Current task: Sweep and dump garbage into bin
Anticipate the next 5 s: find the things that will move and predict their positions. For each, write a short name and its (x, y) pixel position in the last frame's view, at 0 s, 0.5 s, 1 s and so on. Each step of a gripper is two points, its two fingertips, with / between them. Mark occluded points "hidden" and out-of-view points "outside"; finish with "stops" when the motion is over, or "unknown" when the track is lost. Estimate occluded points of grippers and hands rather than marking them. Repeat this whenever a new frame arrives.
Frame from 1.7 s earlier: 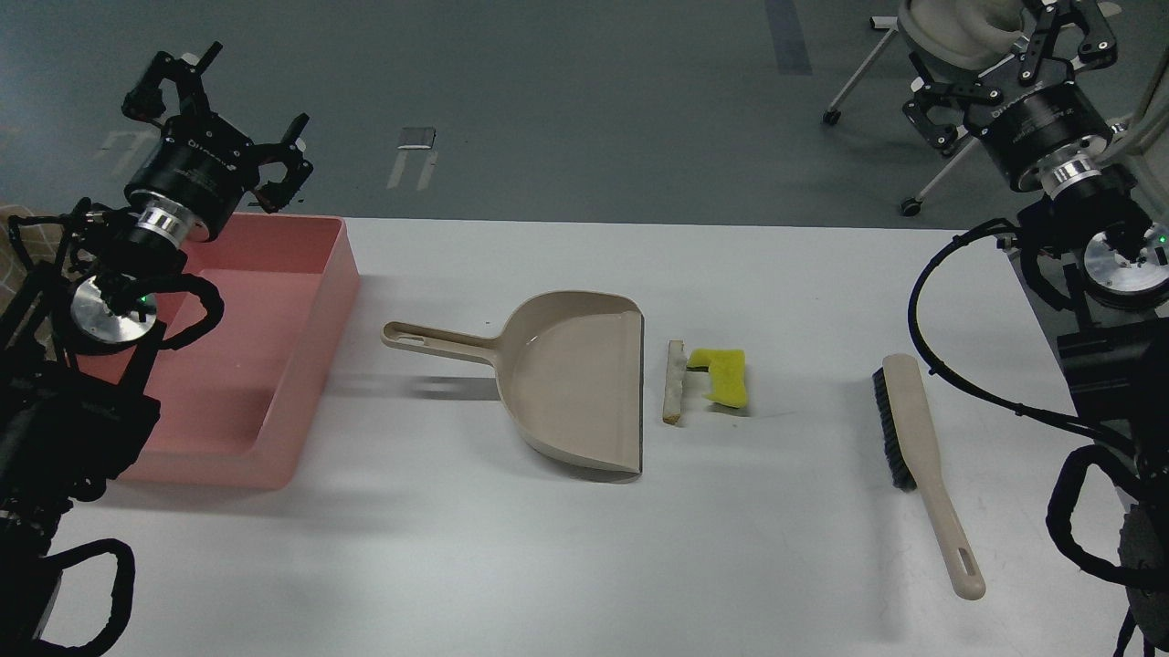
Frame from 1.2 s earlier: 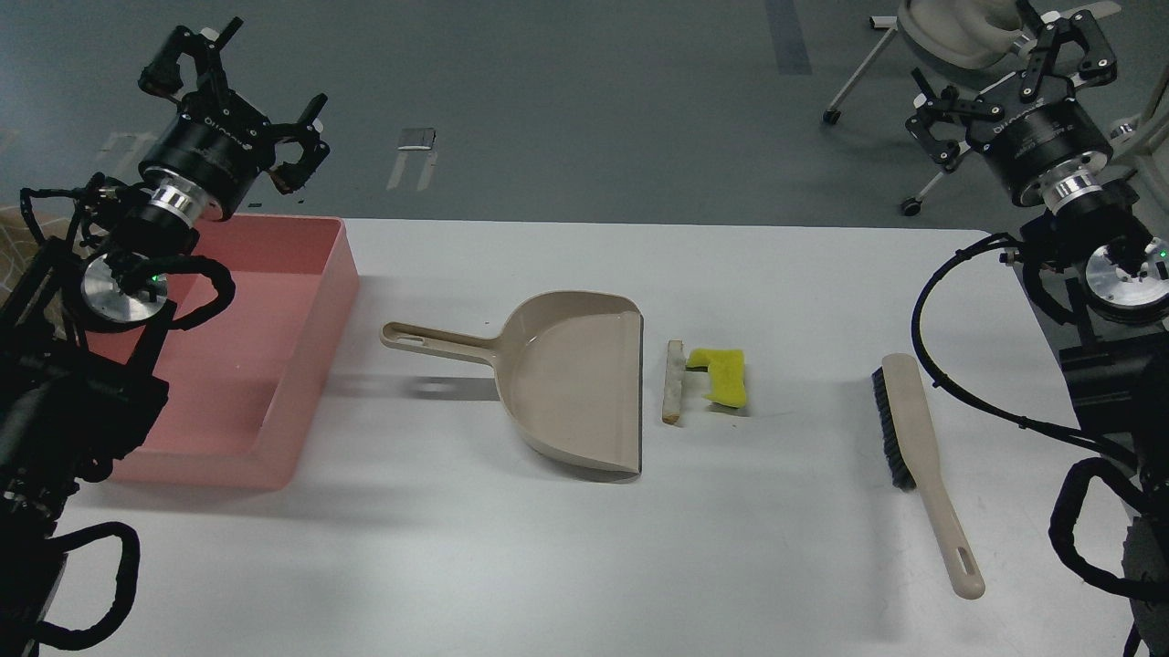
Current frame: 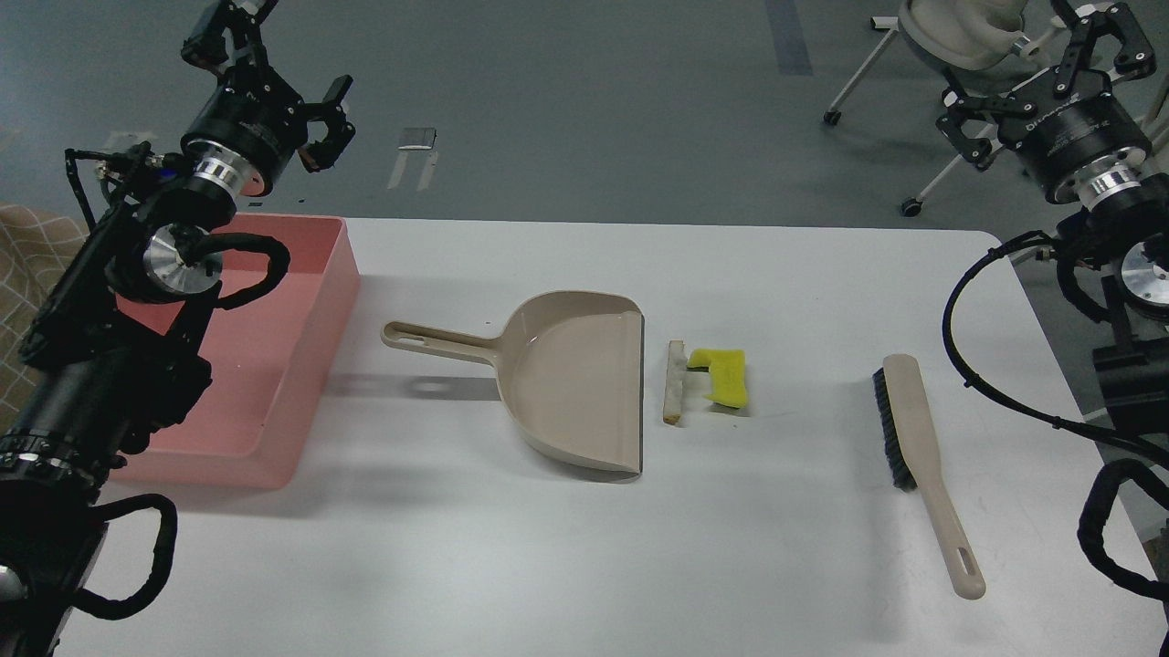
robot's left gripper: outside/(341, 74) (300, 26)/(370, 107) (343, 161)/(405, 236) (413, 257)/(455, 325) (442, 319)/(463, 372) (437, 345)/(445, 393) (428, 321)/(435, 369) (458, 333)/(462, 381) (454, 329)/(455, 377) (459, 308)/(460, 348) (464, 323)/(463, 354)
robot's right gripper: outside/(955, 65) outside/(957, 56) (1055, 2)/(953, 71) (1052, 23)/(953, 89) (1086, 15)/(982, 82) outside/(988, 66) (1107, 11)/(998, 77) (1108, 13)/(1000, 79) (1105, 26)/(998, 90) stops

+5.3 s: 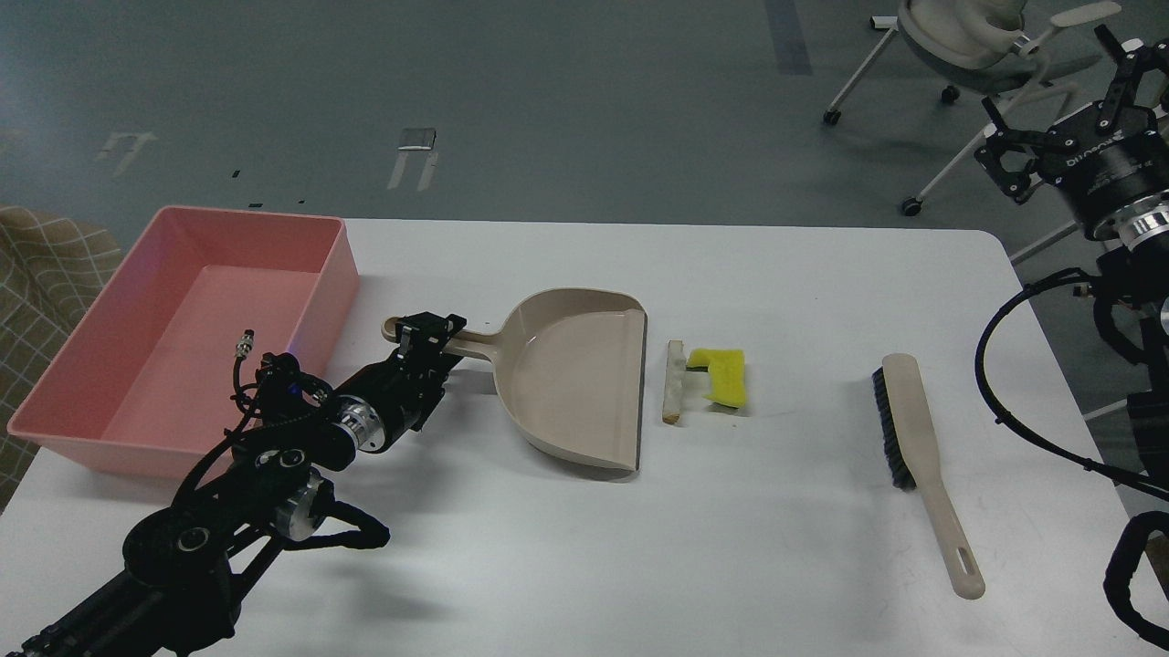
beige dustpan: (552, 370) (555, 355) (559, 336) (559, 325) (558, 336) (558, 353) stops
robot's left gripper: (459, 322)/(458, 349) (457, 320)/(456, 325) (459, 285)/(458, 289) (461, 276)/(461, 276) (459, 298)/(459, 298) (461, 316)/(461, 316) stops
robot's right gripper: (1102, 29)/(996, 93) (1104, 29)/(997, 93) (1110, 34)/(1004, 98) outside/(1087, 167) outside/(1160, 241) (1109, 229)/(1152, 290) (1019, 251)/(1051, 309) (976, 370)/(1028, 421) (949, 411)/(1011, 455) (921, 458)/(963, 483) (898, 477)/(939, 501)

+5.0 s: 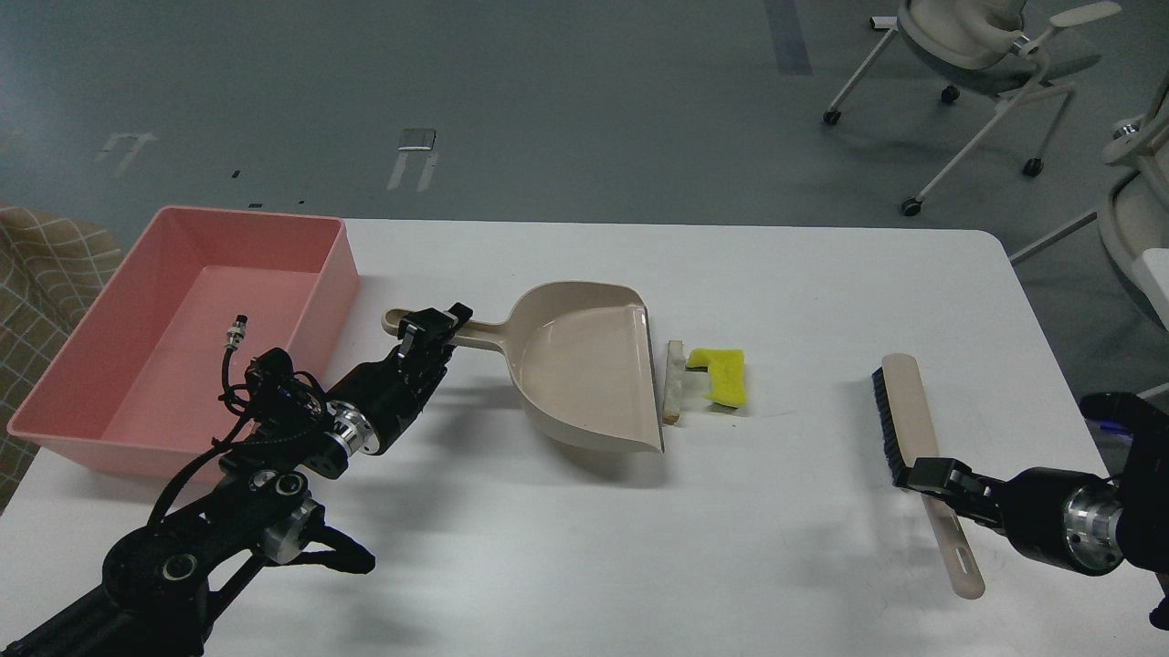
beige dustpan: (563, 360) (559, 360) (561, 361) (548, 367) (561, 376) (570, 371) (570, 367) (571, 354) (579, 335) (573, 328) (570, 325)
beige hand brush: (921, 464) (919, 464) (924, 454) (879, 422) (783, 416) (682, 416) (653, 368) (819, 369) (939, 395) (941, 417) (924, 420)
yellow-green sponge piece: (722, 376) (722, 376) (722, 376) (722, 376) (722, 376) (631, 363) (571, 352) (584, 335) (597, 314) (593, 306) (592, 303)
white bread piece: (674, 381) (674, 381) (674, 381) (674, 381) (674, 381) (605, 383) (551, 381) (553, 365) (562, 346) (557, 339) (556, 336)
robot's left gripper: (464, 318)/(464, 319) (460, 318)/(460, 319) (461, 320)/(461, 320) (451, 328)/(451, 329) (463, 337)/(463, 337) (471, 327)/(471, 328) (472, 324)/(471, 325) (470, 318)/(469, 320) (473, 300)/(473, 302) (470, 292)/(470, 294) (468, 291)/(468, 293)
robot's right gripper: (898, 479)/(938, 502) (905, 485)/(926, 497) (919, 488)/(919, 488) (880, 446)/(880, 446) (785, 447)/(785, 447) (679, 444)/(679, 444) (638, 405)/(638, 405) (831, 365)/(831, 365) (934, 424)/(934, 424) (930, 440)/(950, 450) (927, 429)/(955, 445)

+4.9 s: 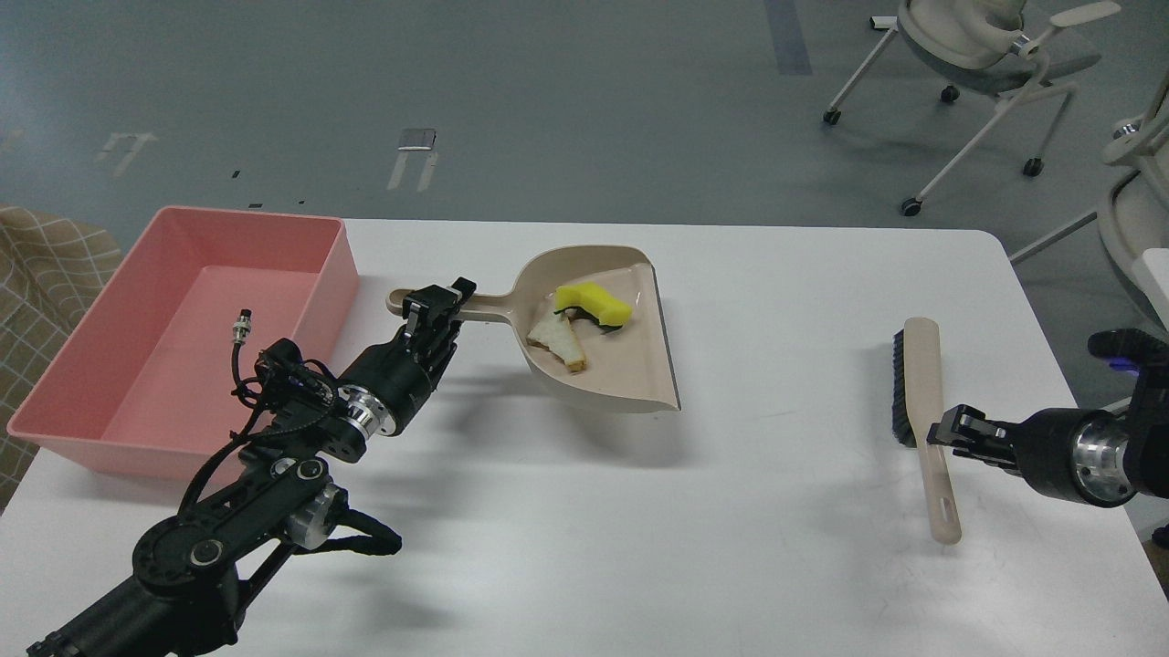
beige dustpan: (570, 327) (571, 317) (533, 283) (431, 225) (314, 222) (203, 258) (125, 294) (90, 305) (78, 264) (149, 182) (364, 210)
yellow-green sponge piece: (592, 305) (593, 294) (557, 262) (454, 206) (331, 205) (226, 240) (156, 268) (175, 291) (240, 324) (259, 332) (256, 332)
white bread piece: (555, 338) (557, 327) (520, 296) (420, 243) (303, 245) (197, 282) (121, 307) (134, 316) (253, 326) (286, 330) (285, 329)
robot's left gripper: (468, 291)/(468, 293) (466, 280)/(466, 282) (443, 256)/(443, 259) (336, 188)/(336, 191) (158, 209)/(160, 213) (46, 259)/(48, 263) outside outside outside outside (261, 139)/(260, 144)
robot's right gripper: (927, 435)/(953, 449) (958, 308)/(992, 343) (1015, 146)/(980, 229) (997, 220)/(947, 293) (1008, 237)/(956, 309) (1024, 237)/(966, 308) (1030, 242)/(968, 311) (1049, 247)/(983, 316) (1070, 244)/(1000, 311) (1083, 254)/(1010, 320) (1105, 204)/(1024, 272)

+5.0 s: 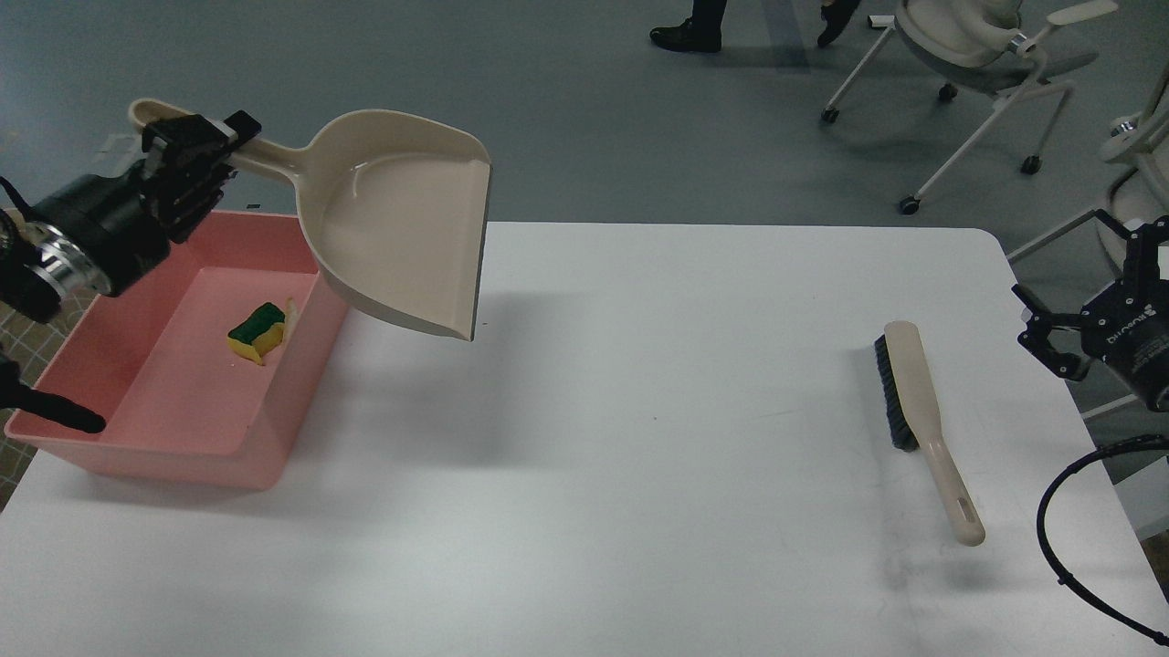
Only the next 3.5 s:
beige dustpan: (371, 212) (529, 283) (601, 343) (607, 354) (613, 365) stops
robot's left gripper: (264, 141)/(263, 147) (424, 232)/(423, 236) (503, 299)/(502, 304) (518, 309)/(513, 337) (474, 307)/(467, 345) (452, 271)/(445, 311) (371, 160)/(367, 210) (188, 38)/(245, 112)
robot's right gripper: (1105, 201)/(1024, 270) (1108, 180)/(1023, 250) (1113, 187)/(1028, 256) (1106, 191)/(1022, 260) (1107, 199)/(1023, 267) (1114, 201)/(1029, 270) (1119, 204)/(1032, 271) (1129, 85)/(1020, 154)

